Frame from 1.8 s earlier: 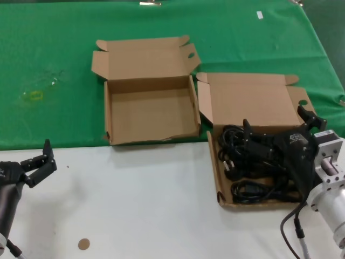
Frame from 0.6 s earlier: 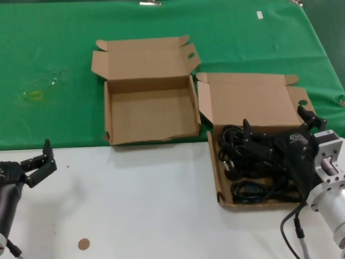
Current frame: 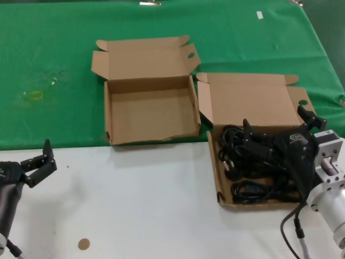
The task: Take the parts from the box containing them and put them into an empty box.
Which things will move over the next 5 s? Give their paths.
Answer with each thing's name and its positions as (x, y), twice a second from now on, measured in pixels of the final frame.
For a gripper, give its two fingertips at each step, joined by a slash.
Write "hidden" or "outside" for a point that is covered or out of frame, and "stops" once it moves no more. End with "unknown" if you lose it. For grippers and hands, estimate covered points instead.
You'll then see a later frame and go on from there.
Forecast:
robot's left gripper: outside/(49, 141) outside/(49, 141) outside/(49, 141) outside/(47, 139) outside/(40, 136) (11, 135)/(30, 134) (18, 134)/(23, 134) stops
robot's right gripper: (248, 123)/(300, 110) (248, 123)/(300, 110) (248, 123)/(300, 110) (248, 123)/(300, 110) (245, 124)/(297, 109) (257, 139)/(301, 110) (274, 164)/(308, 125) (274, 164)/(301, 123) (261, 161)/(280, 127) (256, 155)/(267, 136) (257, 146)/(262, 138)

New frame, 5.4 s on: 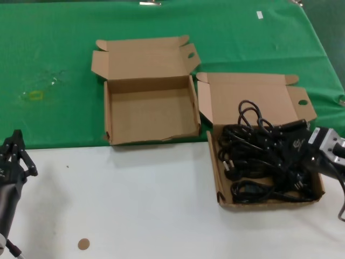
black coiled power cord: (266, 140) (241, 114) (212, 102) (183, 90) (154, 79) (151, 90) (147, 101) (142, 105) stops
robot's left gripper: (19, 134)/(23, 134) (19, 134)/(23, 134) (19, 134)/(23, 134) (19, 134)/(23, 134) (19, 134)/(23, 134) (19, 134)/(23, 134) (19, 134)/(23, 134) (19, 134)/(23, 134) (16, 134)/(25, 134) (8, 136)/(33, 135) outside/(42, 137)
robot's right gripper: (257, 135)/(260, 130) (232, 111)/(234, 106) (186, 93)/(188, 89) (151, 79)/(152, 75) (143, 78)/(145, 73) (144, 85)/(145, 81) (145, 89)/(148, 77) (146, 88)/(154, 62) (147, 98)/(164, 60) (155, 106)/(185, 66) (174, 110)/(212, 77)

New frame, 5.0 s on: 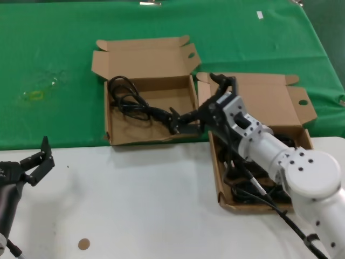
robot's left gripper: outside/(42, 137) outside/(48, 140) stops
robot's right gripper: (174, 110)/(212, 77) (201, 114)/(246, 90) (233, 120)/(283, 105) (243, 123)/(294, 110) stops

